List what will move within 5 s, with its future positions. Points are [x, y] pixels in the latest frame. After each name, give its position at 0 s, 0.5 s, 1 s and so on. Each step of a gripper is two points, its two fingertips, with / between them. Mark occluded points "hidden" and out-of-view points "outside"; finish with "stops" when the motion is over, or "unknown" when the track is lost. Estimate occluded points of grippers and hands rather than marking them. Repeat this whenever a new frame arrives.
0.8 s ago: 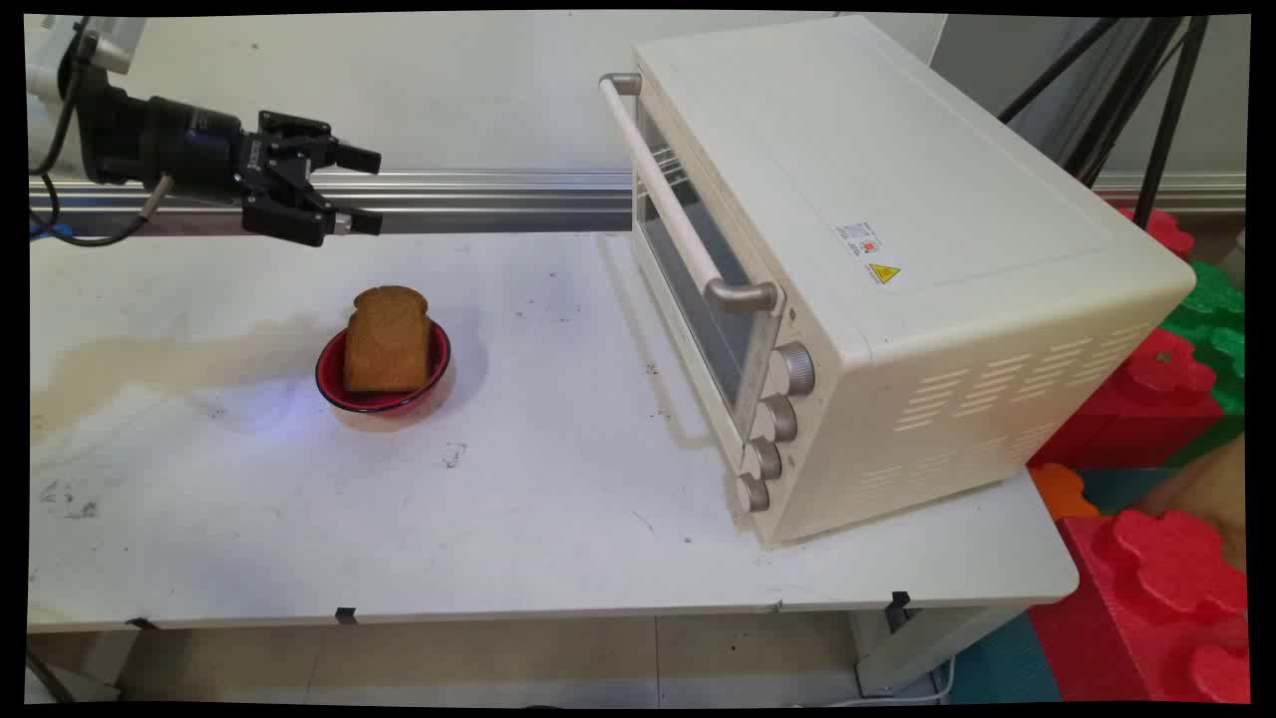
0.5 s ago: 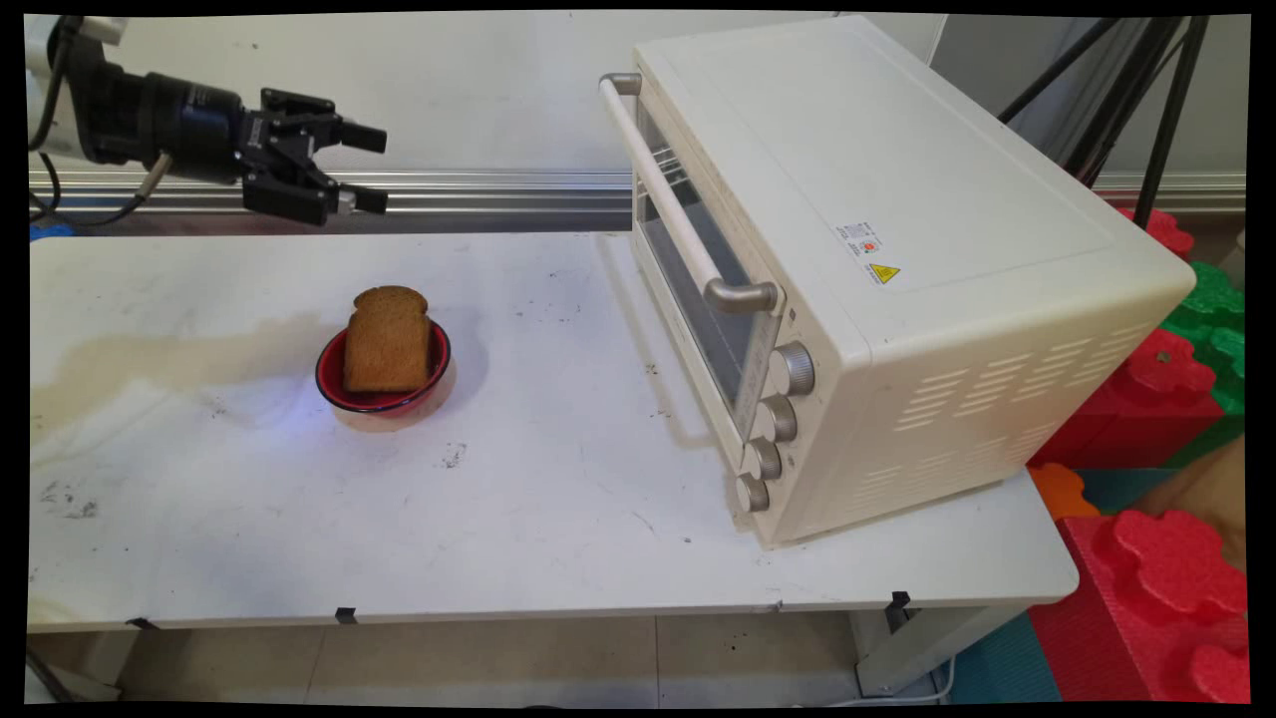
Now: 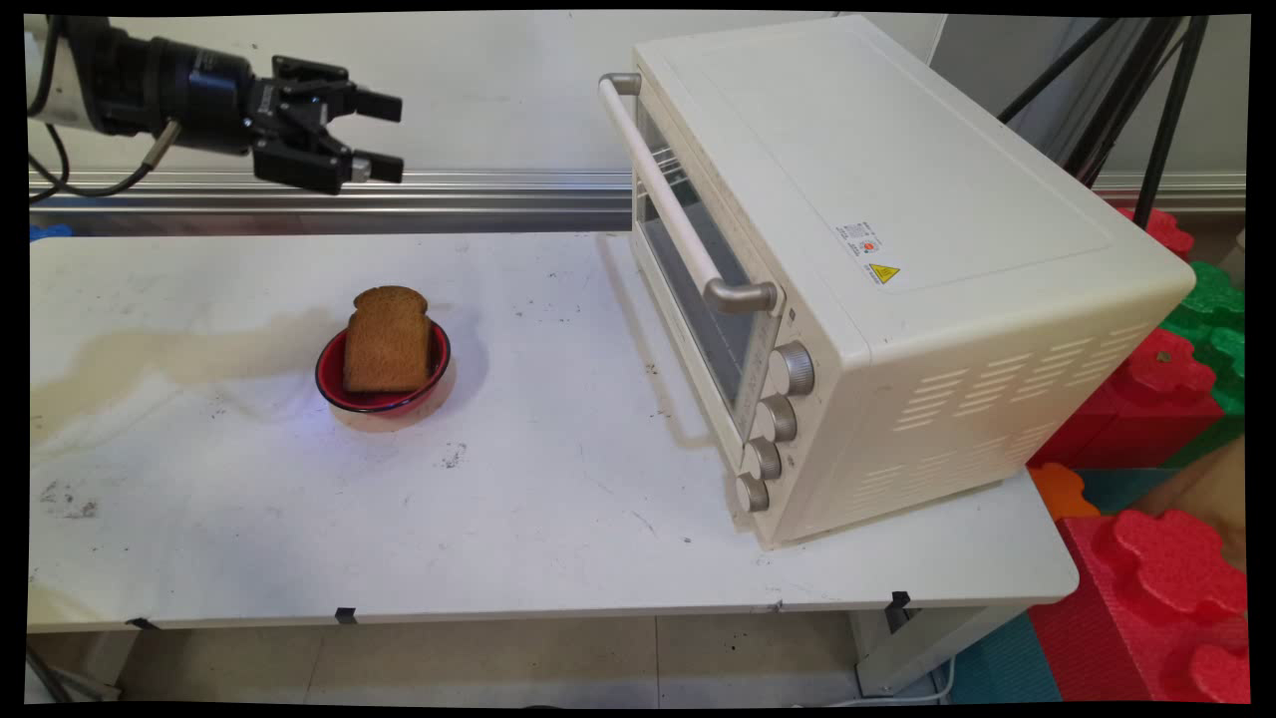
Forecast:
black robot gripper: [401, 170]/[401, 110] [436, 140]/[434, 80] [492, 125]/[486, 66] [552, 117]/[540, 60] [607, 123]/[591, 67] [631, 132]/[617, 82] [640, 136]/[634, 108] [647, 144]/[647, 133] [657, 156]/[658, 146] [656, 162]/[658, 152] [639, 178]/[641, 168]

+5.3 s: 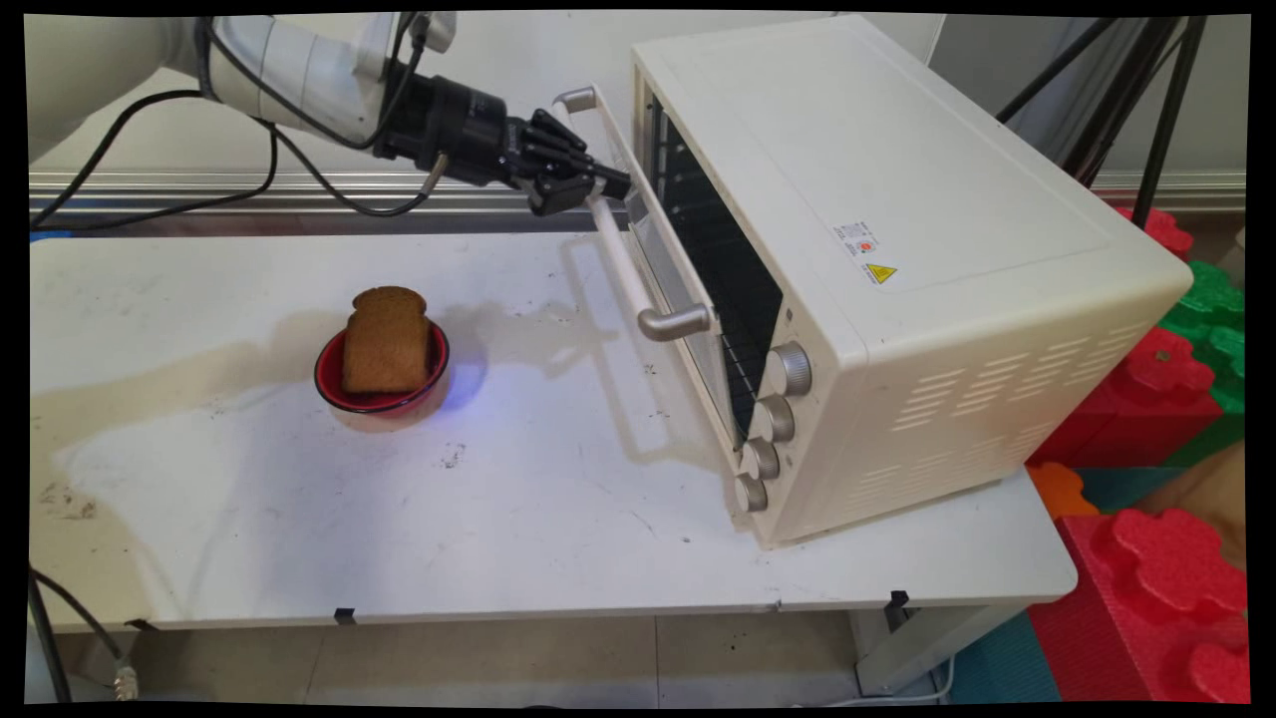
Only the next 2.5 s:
toaster oven glass door: [662, 263] [641, 278] [619, 293] [599, 310] [586, 329] [582, 335]
black robot gripper: [626, 191]/[628, 182] [591, 227]/[593, 217] [556, 263]/[558, 253] [521, 299]/[523, 289] [495, 324]/[497, 314] [485, 325]/[487, 315]

